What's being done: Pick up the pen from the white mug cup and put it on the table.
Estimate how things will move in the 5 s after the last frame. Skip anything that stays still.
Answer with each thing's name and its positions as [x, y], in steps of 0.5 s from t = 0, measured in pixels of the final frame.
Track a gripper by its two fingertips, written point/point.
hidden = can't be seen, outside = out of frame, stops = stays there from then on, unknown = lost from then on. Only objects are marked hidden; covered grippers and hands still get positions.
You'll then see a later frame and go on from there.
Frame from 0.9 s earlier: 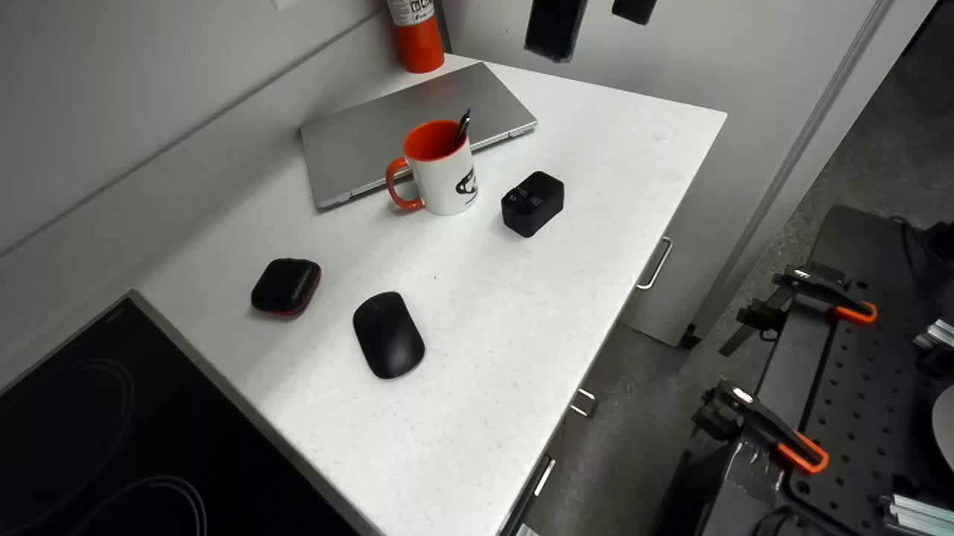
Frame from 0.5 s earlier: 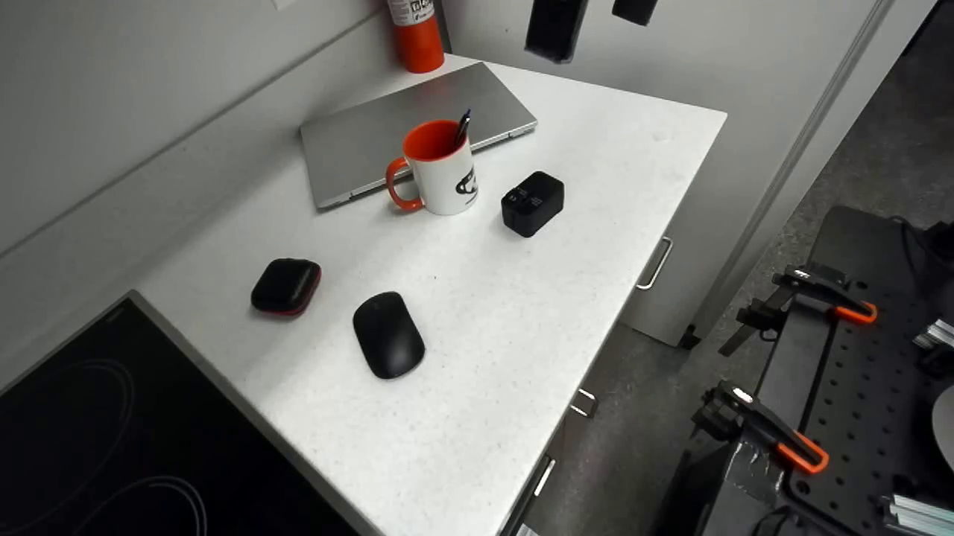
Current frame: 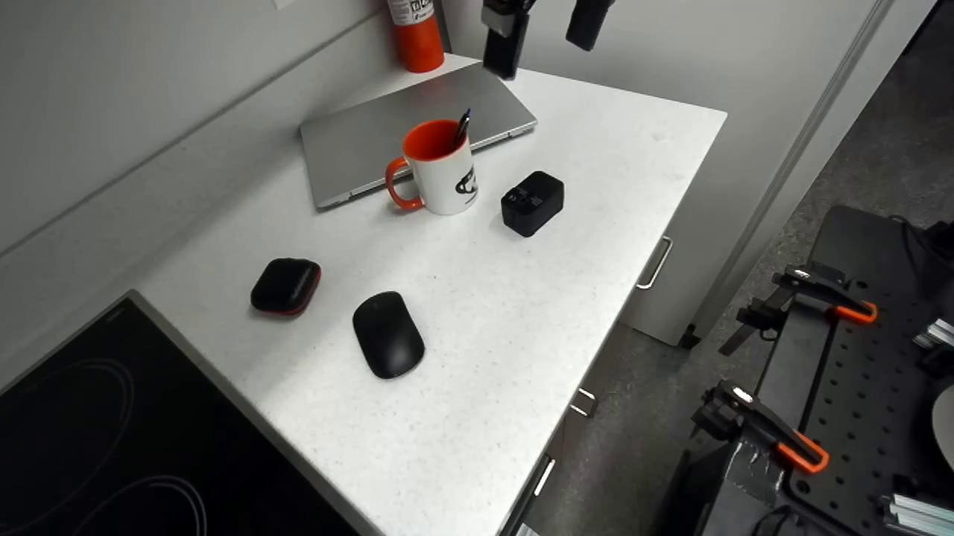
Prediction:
black pen: [452, 149] [452, 149] [452, 149] [452, 149] [452, 149] [451, 149] [450, 147] [446, 122] [470, 60] [561, 58] [589, 67]
gripper: [577, 42]/[503, 68] [552, 73]/[483, 92] [540, 76]/[469, 93] [510, 100]/[443, 110] [490, 112]/[425, 114] [486, 118]/[437, 117] [465, 122]/[455, 122] [456, 100]/[447, 99] outside [585, 22]/[577, 25] [586, 60]/[578, 64]

